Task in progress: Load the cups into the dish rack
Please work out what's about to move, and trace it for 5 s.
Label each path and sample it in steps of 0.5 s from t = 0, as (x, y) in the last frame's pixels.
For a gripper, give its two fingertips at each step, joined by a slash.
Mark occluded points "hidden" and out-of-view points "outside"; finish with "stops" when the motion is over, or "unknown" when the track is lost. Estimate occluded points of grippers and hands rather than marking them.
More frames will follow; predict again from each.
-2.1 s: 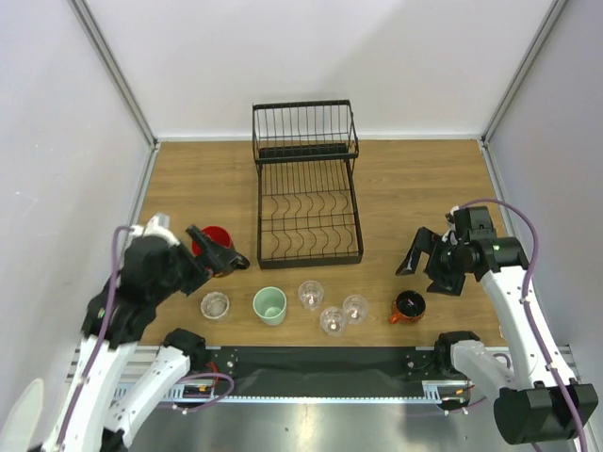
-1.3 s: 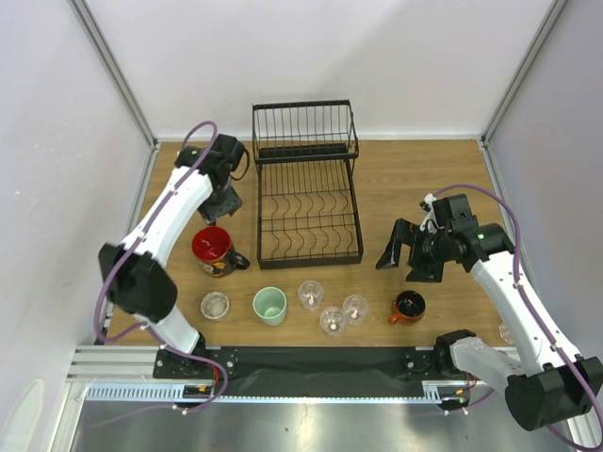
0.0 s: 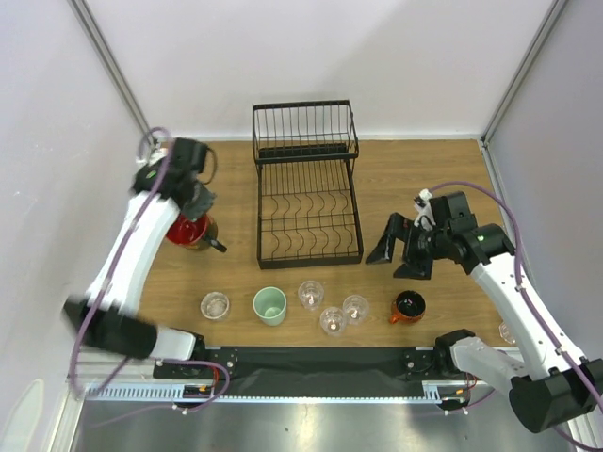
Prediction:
black skull mug with red interior: (193, 231) (244, 248) (252, 222) (253, 223) (249, 227) (267, 232) (307, 233) (319, 221) (317, 213) (316, 205) (318, 203)
robot's left gripper: (203, 211)/(203, 211) (238, 237)/(238, 237) (243, 216)/(243, 216) (243, 222)/(243, 222) (235, 224)/(235, 224) (241, 250)/(246, 236) (210, 277)/(228, 255) (205, 288)/(225, 272) (211, 283)/(232, 270) (219, 279)/(239, 266) (227, 278)/(242, 268)
robot's right gripper: (367, 261)/(393, 274) (293, 272)/(311, 273) (267, 270)/(283, 267) (258, 256)/(273, 256) (252, 251)/(255, 252) (271, 266)/(274, 266) (320, 259)/(325, 258) (331, 239)/(336, 238) (328, 230)/(333, 228) (318, 222)/(345, 216) (328, 225)/(338, 224)

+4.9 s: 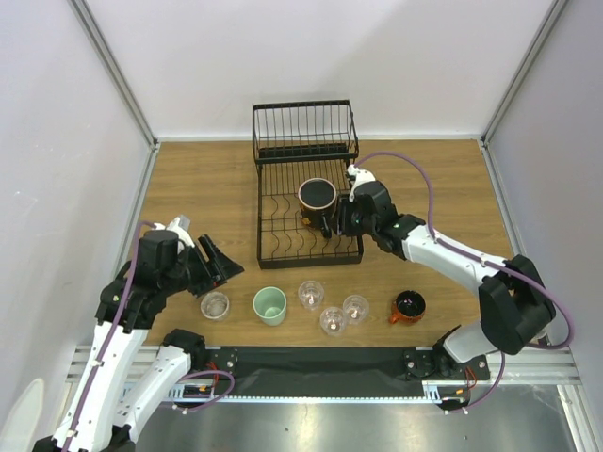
black skull mug with red interior: (318, 203) (318, 200) (325, 189) stops
small orange mug: (408, 307) (408, 307) (408, 307) (408, 307) (408, 307) (408, 307) (406, 304) (392, 286) (387, 284) (389, 286) (393, 268)
robot's left gripper: (226, 279)/(242, 269) (226, 280)/(243, 270) (225, 282)/(242, 272) (230, 279)/(246, 268) (246, 269)/(260, 259) (251, 269)/(264, 259) (263, 260)/(273, 251) (280, 253)/(290, 244) (277, 257)/(286, 248) (275, 260)/(285, 250) (293, 265)/(305, 258)
robot's right gripper: (330, 224)/(339, 223) (323, 228)/(327, 228) (311, 219)/(333, 220) (356, 243)/(379, 247) (392, 277)/(414, 289) (396, 290)/(413, 301) (403, 289)/(403, 289) (398, 260)/(398, 260) (373, 261)/(394, 271) (373, 270)/(386, 277) (387, 271)/(387, 271)

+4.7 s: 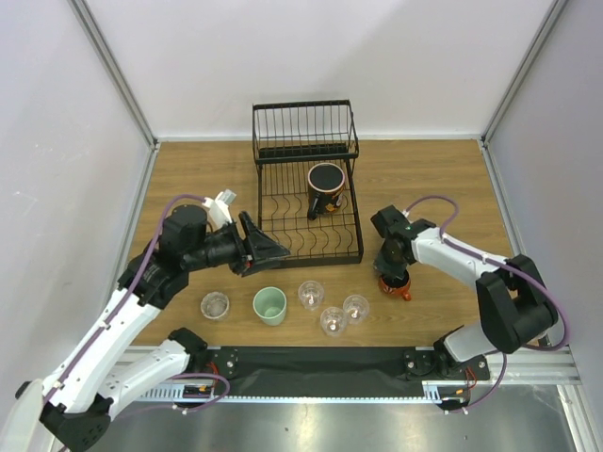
small orange mug: (394, 283) (392, 254) (374, 221) (374, 210) (375, 214) (374, 215) (314, 206) hidden hidden hidden hidden
robot's left gripper: (279, 261)/(289, 252) (313, 262)/(328, 258) (339, 251)/(354, 262) (362, 240)/(377, 254) (374, 237)/(384, 248) (375, 240)/(376, 241) (310, 229)/(312, 229) (284, 235)/(286, 235) (279, 229)/(281, 229) (282, 220)/(283, 220) (280, 220)/(283, 219)
robot's right gripper: (381, 276)/(381, 276) (379, 241)/(379, 242) (370, 200)/(370, 201) (380, 191)/(379, 191) (383, 197)/(382, 198) (386, 194)/(371, 207) (385, 205)/(395, 228) (394, 227)/(410, 247) (405, 232)/(424, 252) (406, 239)/(424, 259) (405, 241)/(423, 262)

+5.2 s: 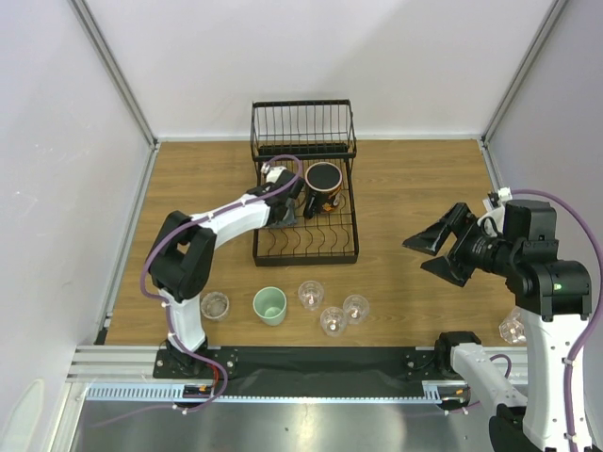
small speckled white cup: (215, 306) (215, 306) (215, 306) (215, 306) (214, 308) (212, 293) (268, 229) (297, 237) (317, 248) (325, 254) (323, 251)
robot's left gripper: (275, 223)/(287, 221) (270, 228)/(286, 225) (241, 251)/(256, 246) (209, 296)/(227, 286) (214, 303)/(225, 296) (223, 282)/(223, 282) (274, 219)/(274, 219) (314, 227)/(314, 227) (327, 244)/(327, 244) (323, 246)/(323, 246) (312, 259)/(314, 246)
robot's right gripper: (405, 241)/(422, 262) (404, 241)/(420, 262) (399, 242)/(415, 262) (396, 242)/(411, 261) (395, 244)/(411, 263) (393, 243)/(408, 261) (361, 240)/(371, 250) (316, 268)/(328, 264) (319, 264)/(334, 252) (319, 256)/(328, 248) (314, 258)/(324, 251)

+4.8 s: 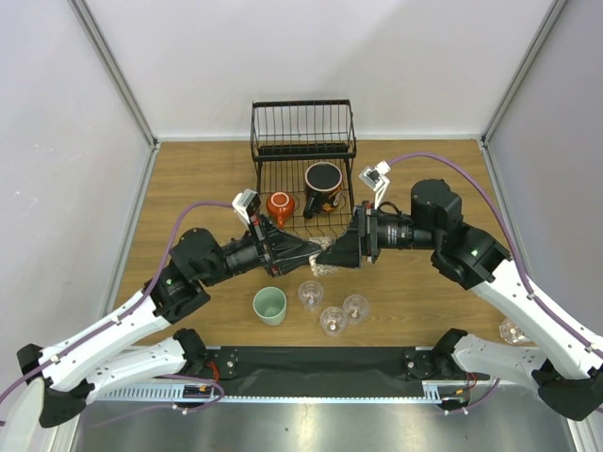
small speckled white cup: (323, 256) (322, 241) (328, 237) (334, 238) stops
robot's left gripper: (321, 249)/(321, 247) (248, 259)/(259, 243) (236, 280)/(248, 268) (252, 286)/(266, 276) (265, 288)/(280, 279) (273, 298)/(290, 291) (268, 289)/(282, 281) (260, 292)/(275, 284) (255, 292)/(270, 284) stops
robot's right gripper: (317, 258)/(325, 250) (310, 239)/(330, 238) (321, 235)/(345, 236) (325, 235)/(349, 235) (327, 226)/(359, 226) (358, 250)/(389, 250) (325, 234)/(351, 234) (320, 237)/(349, 238) (321, 227)/(350, 238) (324, 225)/(351, 238) (326, 228)/(351, 241)

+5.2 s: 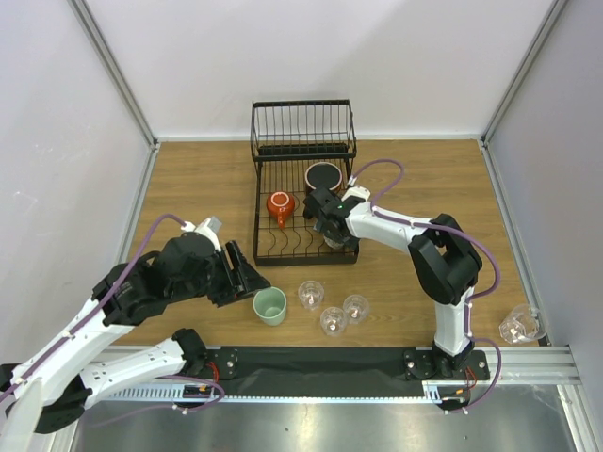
small speckled white cup: (335, 236) (334, 237) (332, 234) hidden hidden hidden hidden (336, 220) stops
robot's left gripper: (253, 292)/(269, 284) (255, 291)/(271, 283) (255, 290)/(270, 282) (257, 288)/(272, 280) (253, 291)/(270, 282) (251, 291)/(273, 280) (261, 284)/(285, 272) (278, 276)/(304, 266) (276, 255)/(300, 251) (260, 240)/(284, 245) (260, 229)/(286, 235)
robot's right gripper: (328, 229)/(350, 240) (324, 232)/(348, 240) (317, 228)/(342, 231) (323, 226)/(347, 222) (326, 223)/(350, 218) (322, 224)/(350, 218) (319, 217)/(351, 213) (397, 229)/(429, 243) (484, 253)/(510, 282) (503, 276)/(526, 303) (510, 294)/(526, 316)

